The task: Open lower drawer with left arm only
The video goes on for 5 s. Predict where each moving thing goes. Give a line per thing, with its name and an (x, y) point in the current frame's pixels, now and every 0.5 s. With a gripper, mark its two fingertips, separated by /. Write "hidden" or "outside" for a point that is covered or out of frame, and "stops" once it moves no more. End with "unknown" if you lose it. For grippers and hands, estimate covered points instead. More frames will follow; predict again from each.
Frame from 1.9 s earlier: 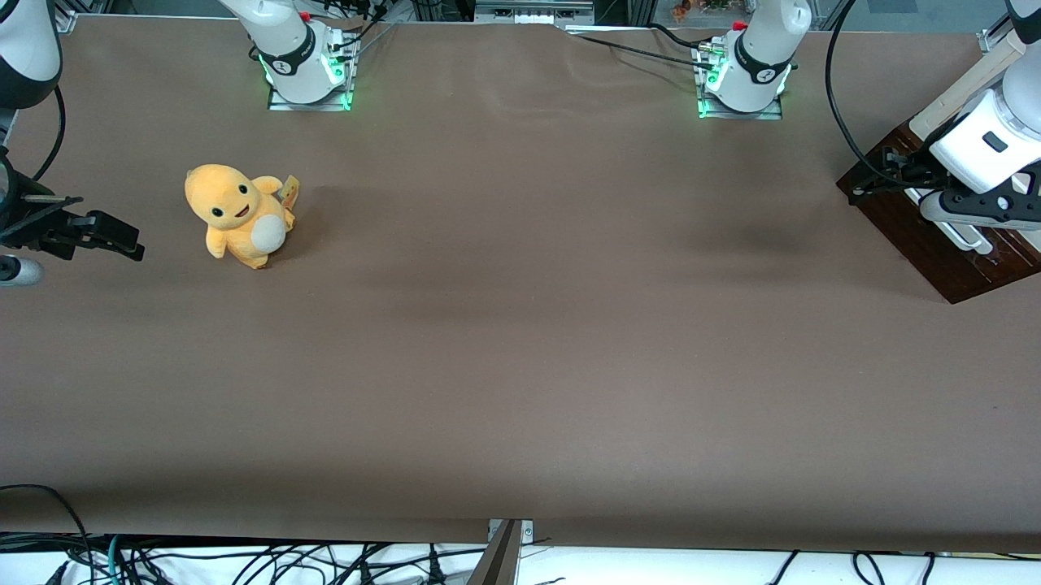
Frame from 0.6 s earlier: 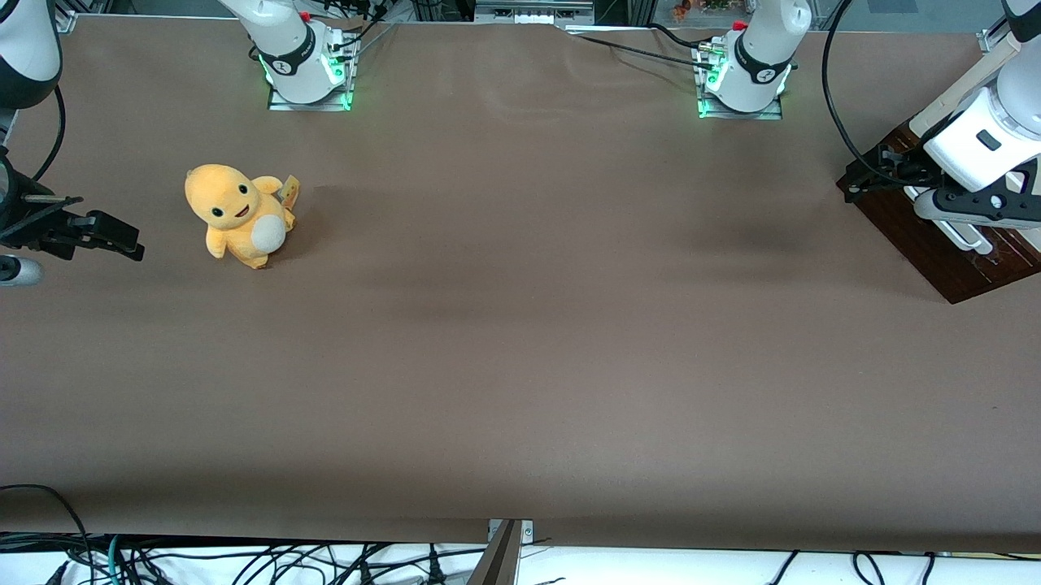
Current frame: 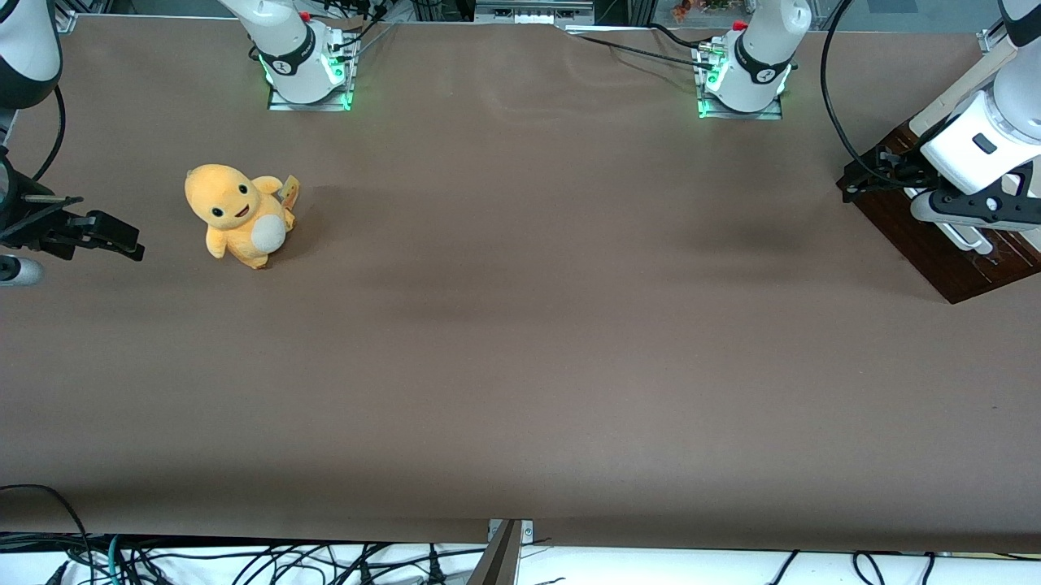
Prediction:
gripper: (846, 197)/(910, 204) (844, 201)/(908, 203) (848, 217)/(916, 210) (870, 218)/(937, 202) (863, 235)/(917, 213) (872, 237)/(912, 215) (892, 226)/(926, 207) (910, 218)/(939, 203) (916, 212)/(938, 200) (924, 206)/(940, 197) (931, 202)/(938, 198)

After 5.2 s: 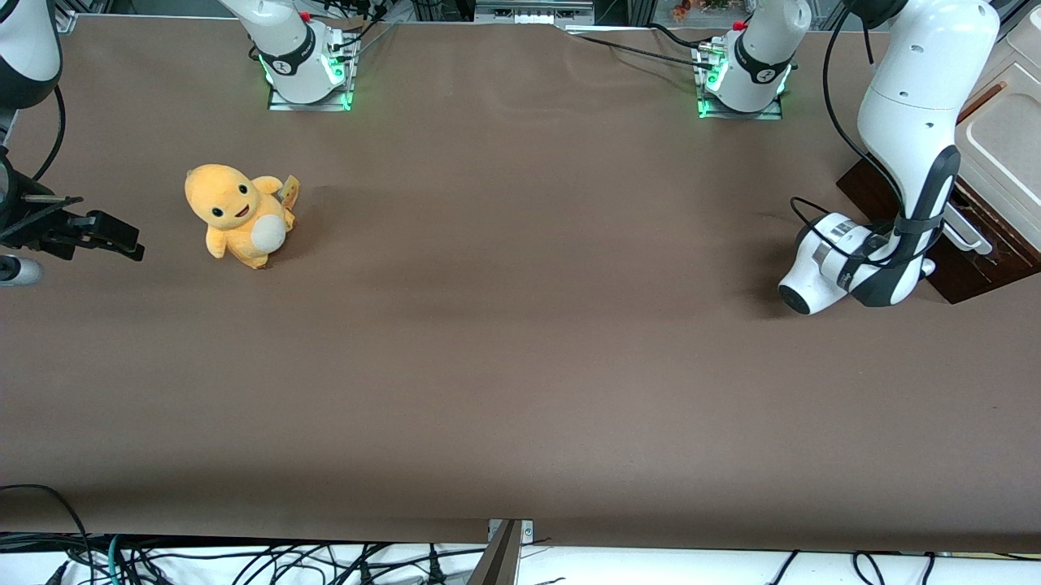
dark wooden drawer with metal handle: (992, 193) (992, 194) (984, 197) (978, 201) (972, 205) (969, 207) (963, 208) (958, 210) (952, 212) (945, 215) (939, 218)
gripper: (931, 202)/(938, 198) (930, 203)/(937, 199) (923, 208)/(930, 204) (917, 212)/(923, 208) (911, 216)/(917, 212) (908, 218)/(915, 214) (904, 221)/(910, 217) (899, 224)/(905, 220) (887, 225)/(894, 221) (881, 226)/(887, 222) (864, 230)/(888, 215)

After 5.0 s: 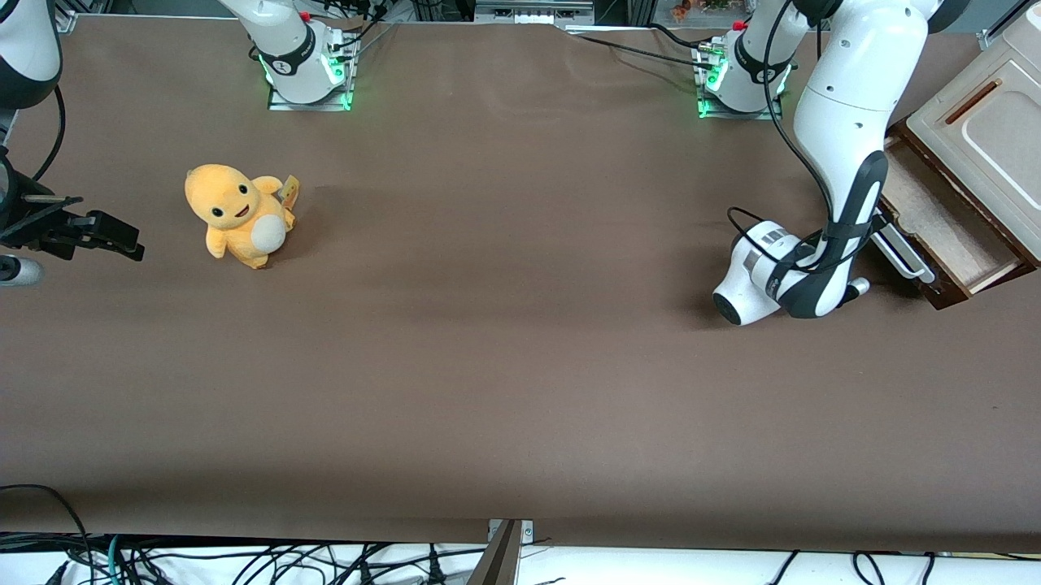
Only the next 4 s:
gripper: (864, 230)/(888, 215) (847, 239)/(890, 224) (792, 260)/(846, 249) (754, 266)/(813, 268) (791, 284)/(850, 292) (811, 261)/(877, 268) (824, 253)/(889, 258) (834, 244)/(899, 247) (844, 232)/(908, 234)

